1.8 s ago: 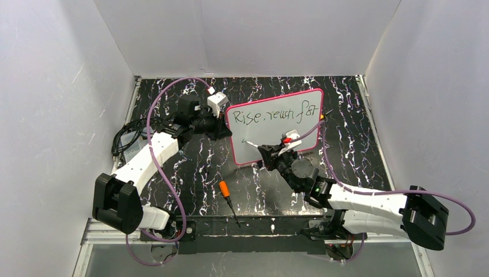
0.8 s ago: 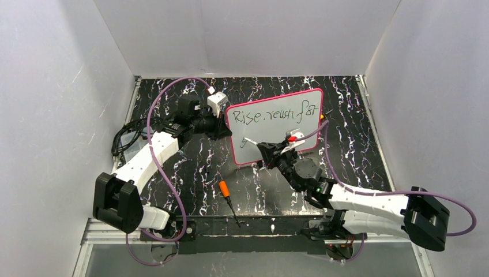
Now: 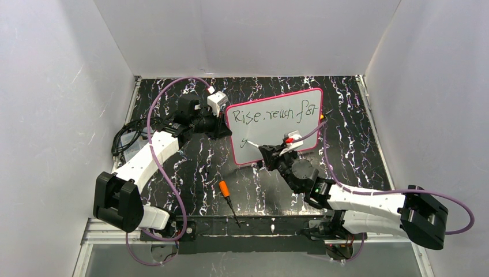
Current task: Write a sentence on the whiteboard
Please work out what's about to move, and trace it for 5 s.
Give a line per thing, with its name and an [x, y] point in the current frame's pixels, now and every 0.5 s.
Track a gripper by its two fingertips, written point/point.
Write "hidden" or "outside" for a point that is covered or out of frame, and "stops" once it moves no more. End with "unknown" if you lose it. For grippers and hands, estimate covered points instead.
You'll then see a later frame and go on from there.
white marker pen: [258, 146] [264, 145] [262, 143] [261, 143] [261, 147] [263, 150] [268, 148] stops
robot's right gripper: [261, 145]/[263, 145] [268, 144]/[269, 144] [264, 144]/[266, 143] [264, 142]/[265, 141] [264, 146]/[265, 146] [265, 150]/[266, 149] [271, 146]/[272, 146] [271, 144]/[272, 144] [268, 146]/[270, 145] [271, 147]/[272, 146] [272, 144]/[274, 144]

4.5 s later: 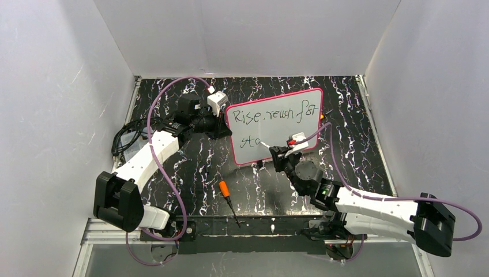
white marker pen: [270, 148] [270, 145] [270, 149] [273, 146] [273, 143] [274, 146] [274, 146] [275, 144] [279, 143] [280, 142] [276, 144]
robot's right gripper: [272, 146]/[273, 146] [272, 144]/[273, 144] [272, 148]/[273, 147] [275, 145]/[276, 145] [273, 142]/[275, 141] [275, 144]/[277, 143] [274, 147]/[275, 147] [277, 142]/[278, 142] [281, 143]/[282, 143] [281, 141]/[283, 140] [277, 143]/[279, 143]

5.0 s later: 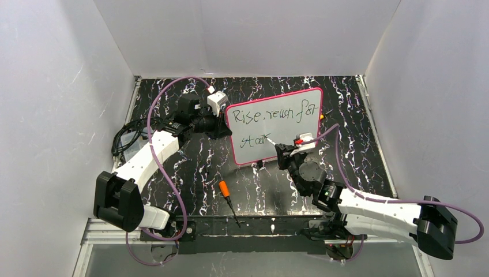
white marker pen: [276, 145] [279, 148] [280, 147] [283, 148] [282, 148] [279, 155] [284, 159] [284, 159] [284, 160] stops
robot's left gripper: [231, 132]/[232, 132] [231, 132]/[232, 132] [231, 132]/[232, 132] [231, 132]/[232, 132] [231, 132]/[232, 132] [230, 131]/[232, 133] [215, 139]/[226, 143] [198, 165]/[209, 163] [202, 174]/[209, 172] [202, 170]/[206, 169] [201, 170]/[203, 170]
robot's right gripper: [278, 143]/[279, 143] [280, 146]/[282, 146] [282, 146]/[283, 145] [283, 147]/[285, 147] [283, 147]/[285, 146] [279, 153]/[280, 153] [287, 157]/[288, 157] stops

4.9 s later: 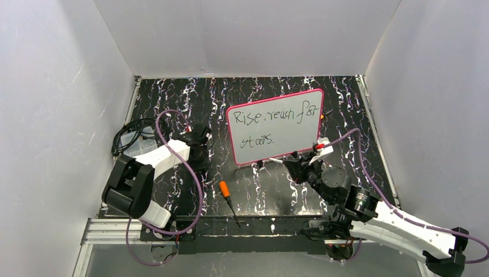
white marker pen: [281, 161] [273, 156] [263, 160] [257, 173] [256, 179] [255, 181] [254, 182] [255, 182] [255, 182] [252, 184] [252, 186]
black marker cap: [207, 170] [220, 170] [232, 178] [237, 189] [238, 191] [238, 192] [238, 192] [238, 192] [238, 192] [236, 195] [235, 197]
robot's left gripper: [202, 169]/[204, 169] [203, 151]/[205, 151] [231, 182]/[232, 184] [236, 190]/[237, 193] [236, 191]/[237, 193] [237, 193]/[237, 195] [237, 193]/[237, 195] [237, 193]/[237, 195] [237, 194]/[237, 196] stops
robot's right gripper: [285, 160]/[286, 160] [282, 149]/[284, 149] [268, 154]/[269, 153] [260, 168]/[261, 167] [261, 172]/[262, 172] [261, 173]/[262, 172] [261, 175]/[261, 174] [261, 173]/[262, 173] [261, 174]/[262, 173] [258, 176]/[259, 175] [257, 178]/[258, 177]

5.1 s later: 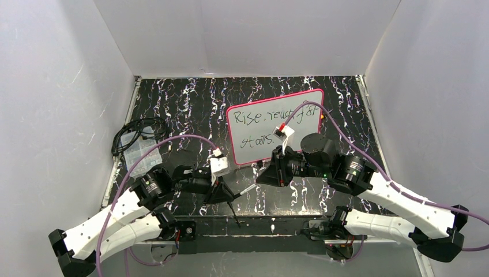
white marker pen: [252, 187] [251, 185] [249, 186] [251, 189] [251, 188] [251, 188] [251, 188] [249, 190] [245, 191] [241, 193] [240, 192]
black marker cap: [235, 197] [235, 195] [233, 195] [235, 198] [235, 197] [235, 197] [235, 197] [234, 200] [231, 201] [228, 203] [226, 202]
robot's left gripper: [234, 196]/[235, 198] [234, 194]/[234, 196] [231, 194]/[232, 196] [230, 187]/[233, 197] [231, 188]/[235, 202] [234, 196]/[236, 203] [235, 200]/[236, 202] [234, 202]/[234, 203] [231, 203]/[231, 205] [228, 205]/[228, 207] [226, 204]/[227, 205]
robot's right gripper: [257, 178]/[258, 178] [255, 178]/[256, 177] [252, 180]/[252, 179] [255, 183]/[255, 183] [255, 181]/[255, 181] [255, 182]/[255, 182] [254, 182]/[255, 181] [252, 184]/[252, 184] [247, 185]/[247, 185] [243, 186]/[243, 186] [241, 186]/[241, 186]

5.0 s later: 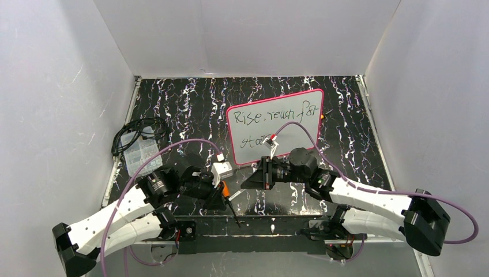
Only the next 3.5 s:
white marker pen: [240, 192] [239, 192] [244, 200] hidden hidden hidden hidden [225, 154]
black marker cap: [226, 202] [226, 201] [231, 213] hidden hidden hidden hidden [228, 166]
robot's left gripper: [226, 204]/[227, 205] [225, 204]/[225, 205] [239, 182]/[242, 197] [244, 195]/[247, 207] [237, 182]/[238, 183] [198, 160]/[200, 159] [185, 156]/[204, 151] [148, 124]/[173, 120]
robot's right gripper: [240, 186]/[241, 186] [238, 185]/[239, 185] [244, 197]/[245, 197] [243, 191]/[244, 190] [250, 162]/[266, 157] [307, 121]/[330, 123] [327, 121]/[352, 125] [332, 121]/[358, 125]

